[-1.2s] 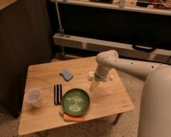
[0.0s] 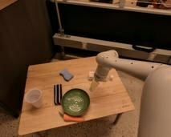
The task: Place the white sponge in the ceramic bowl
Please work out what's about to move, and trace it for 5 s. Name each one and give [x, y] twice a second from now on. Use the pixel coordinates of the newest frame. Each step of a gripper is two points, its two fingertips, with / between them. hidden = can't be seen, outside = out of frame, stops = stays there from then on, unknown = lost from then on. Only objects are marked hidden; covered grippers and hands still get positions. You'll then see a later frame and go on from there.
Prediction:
robot's right gripper: [91, 89]/[100, 79] [91, 89]/[100, 79] [88, 86]/[97, 75] [81, 82]/[90, 70] [73, 79]/[82, 68] [67, 80]/[75, 69] [63, 81]/[71, 70] [62, 81]/[70, 70] [64, 81]/[70, 72] [67, 77]/[69, 75] [68, 76]/[69, 76]

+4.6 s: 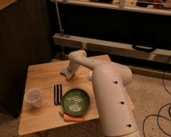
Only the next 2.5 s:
pale blue-white sponge: [67, 74] [67, 74] [68, 75] [73, 73] [84, 73] [83, 103]
robot's right gripper: [68, 77]/[69, 75] [68, 76]/[69, 76] [68, 77]/[69, 76] [74, 78]/[78, 71] [86, 80]/[90, 68] [83, 95]/[83, 89]

